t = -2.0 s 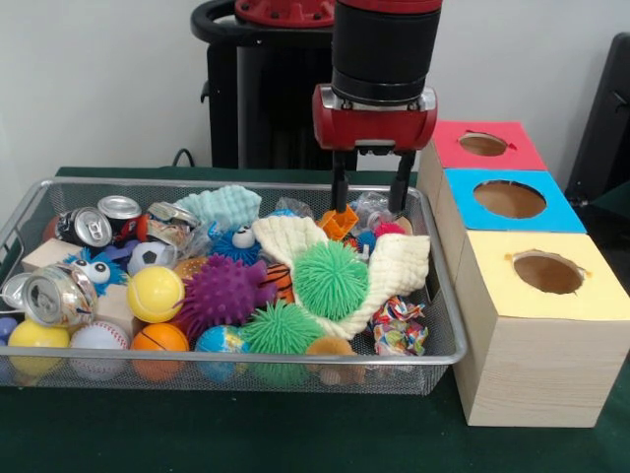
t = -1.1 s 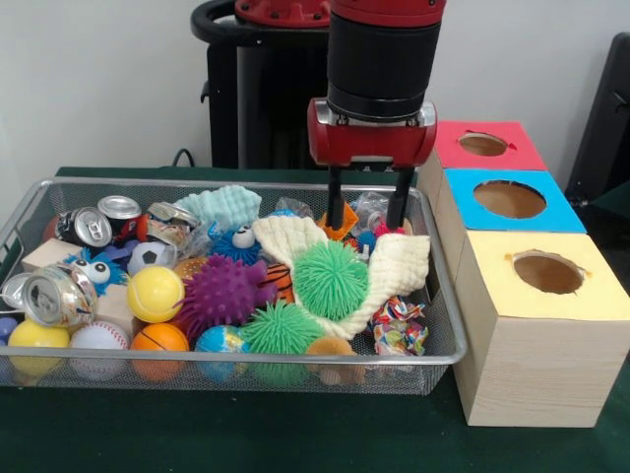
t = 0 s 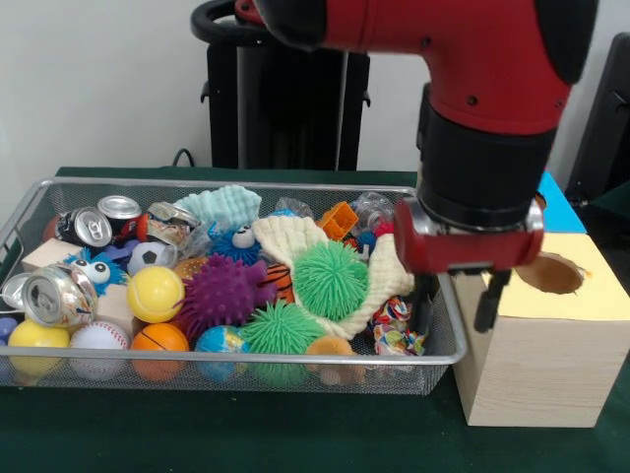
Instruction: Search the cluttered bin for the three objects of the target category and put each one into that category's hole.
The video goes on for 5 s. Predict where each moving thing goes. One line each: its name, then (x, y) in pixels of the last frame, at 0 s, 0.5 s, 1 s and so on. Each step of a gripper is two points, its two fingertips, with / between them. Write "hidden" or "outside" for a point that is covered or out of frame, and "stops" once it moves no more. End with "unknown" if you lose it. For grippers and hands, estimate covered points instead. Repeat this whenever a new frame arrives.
gripper: (463, 324)/(418, 328) (501, 418)/(454, 424) (472, 430)/(422, 436) (476, 397)/(421, 402) (513, 381)/(456, 386) (496, 380)/(442, 385) (447, 333)/(401, 337) (434, 287)/(392, 291) (397, 269)/(357, 272) (370, 266)/(330, 268) (376, 257)/(337, 258)

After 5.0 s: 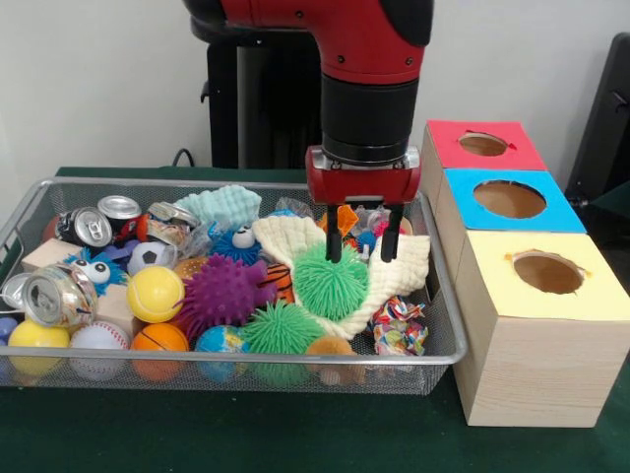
gripper: (376, 257)/(337, 258) (389, 247)/(350, 249) (378, 256)/(335, 257) (360, 258)/(315, 258) (379, 285)/(332, 284) (472, 331)/(428, 335) (486, 396)/(442, 402) (408, 401)/(366, 405) (424, 369)/(382, 373) (472, 349)/(430, 353) (435, 357)/(390, 361)

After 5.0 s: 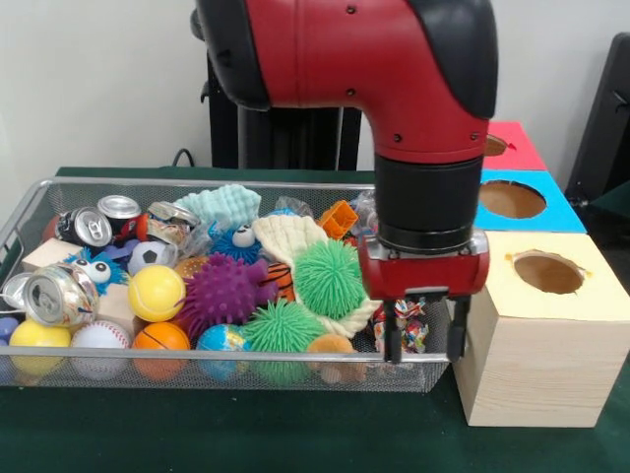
gripper: (439, 356)/(395, 360) (399, 361)/(353, 364) (389, 358)/(342, 360) (393, 356)/(346, 359) (384, 352)/(339, 354) (368, 349)/(325, 351) (373, 349)/(331, 351) (365, 351)/(323, 353) (340, 342)/(300, 344) (341, 336)/(302, 338) (375, 327)/(337, 331)

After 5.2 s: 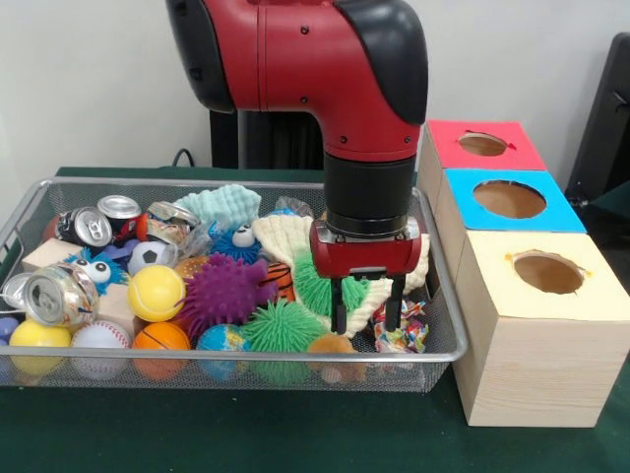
green spiky ball: (331, 279) (331, 279) (331, 279) (331, 278) (328, 274) (324, 270) (335, 281) (342, 295) (338, 305) (336, 312) (335, 313)
cream knitted cloth: (345, 271) (345, 271) (345, 271) (345, 271) (344, 267) (344, 265) (349, 271) (357, 282) (360, 291) (361, 296) (361, 297)
crumpled multicoloured wrapper: (397, 313) (397, 313) (397, 313) (396, 313) (391, 308) (385, 307) (397, 318) (413, 331) (414, 337) stops
gripper: (380, 327)/(342, 330) (352, 330)/(313, 332) (327, 329)/(288, 330) (349, 319)/(311, 321) (355, 289)/(321, 291) (341, 284)/(308, 286) (356, 297)/(322, 298) (377, 325)/(342, 326) (366, 361)/(330, 362) stops

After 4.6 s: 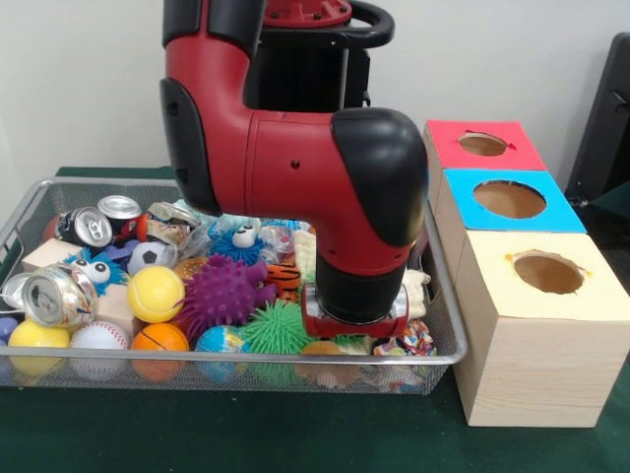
green spiky ball: (336, 313) (335, 313) (335, 313) (335, 313) (335, 310) (335, 304) (335, 298) stops
tan plush toy: (327, 366) (327, 366) (327, 366) (327, 366) (328, 363) (331, 354) (340, 345) (345, 357) stops
gripper: (363, 363)/(327, 364) (363, 362)/(326, 364) (365, 362)/(329, 363) (366, 361)/(329, 364) (365, 361)/(329, 363) (369, 340)/(330, 343) (394, 310)/(351, 312) (412, 315)/(366, 318) (404, 342)/(359, 345) (371, 370)/(325, 372) (369, 366)/(324, 367)

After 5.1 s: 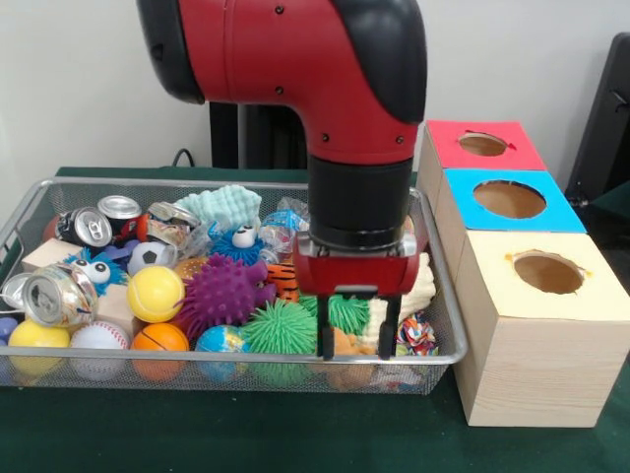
gripper: (374, 351)/(330, 352) (418, 296)/(374, 298) (419, 278)/(375, 279) (396, 286)/(352, 287) (395, 294)/(352, 295) (394, 310)/(355, 312) (386, 321)/(350, 323) (361, 327)/(324, 329) (353, 328)/(316, 329) (378, 323)/(340, 325) (402, 330)/(364, 334)

